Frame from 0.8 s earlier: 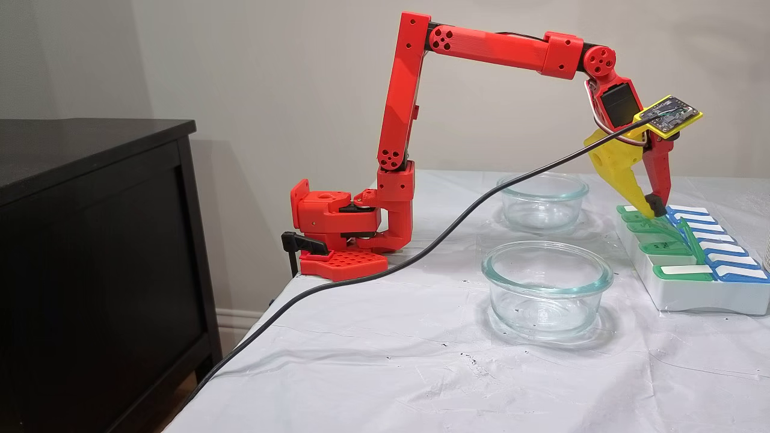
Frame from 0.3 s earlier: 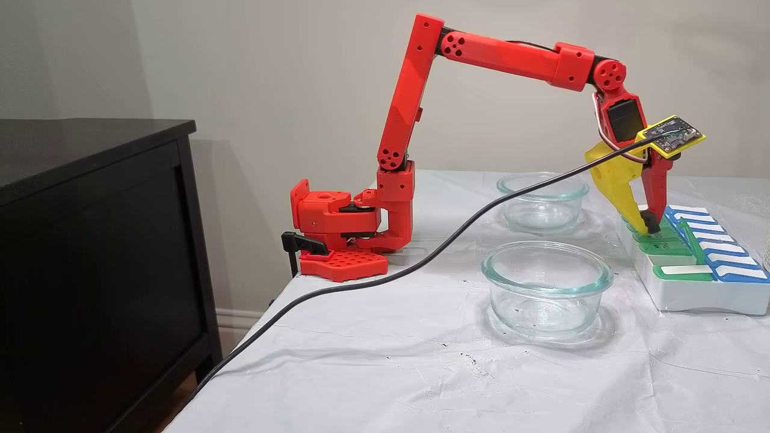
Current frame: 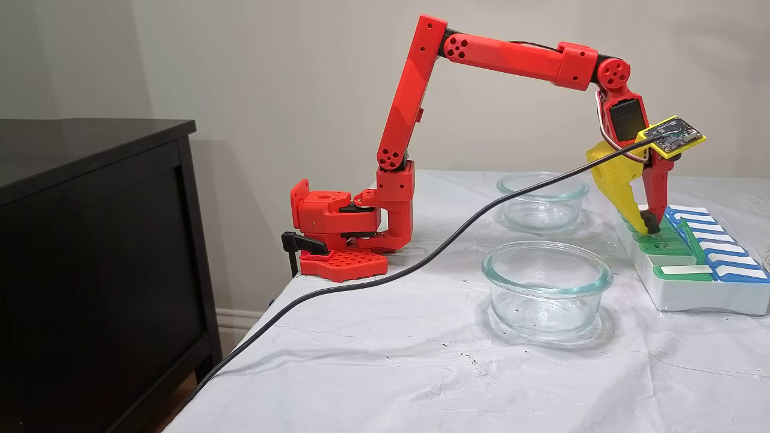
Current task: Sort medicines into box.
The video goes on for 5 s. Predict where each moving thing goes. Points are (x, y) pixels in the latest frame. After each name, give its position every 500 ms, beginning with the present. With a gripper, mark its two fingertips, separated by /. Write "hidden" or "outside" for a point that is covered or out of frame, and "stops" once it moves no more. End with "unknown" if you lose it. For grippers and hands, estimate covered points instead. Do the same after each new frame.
green pill compartment lid: (692, 242) (692, 242) (692, 242) (692, 242) (687, 244) (673, 249) (672, 254) stops
red and yellow gripper: (646, 235)/(656, 232) (646, 236)/(656, 233) (662, 201)/(671, 196) (698, 203)/(707, 197) (686, 242)/(695, 236) (668, 238)/(677, 233) (660, 249)/(670, 245) (652, 260)/(662, 256) (654, 261)/(664, 257) (677, 198)/(688, 192) (565, 200)/(574, 192)

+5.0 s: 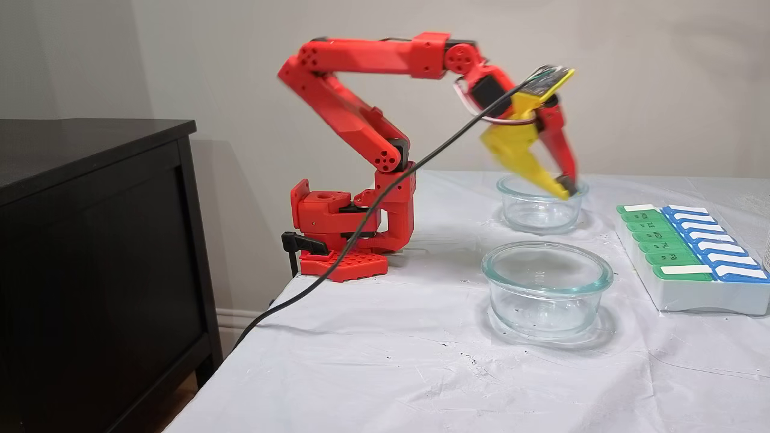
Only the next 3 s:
red and yellow gripper: (565, 200)/(574, 192) (486, 251)/(495, 247) (473, 256)/(482, 253) stops

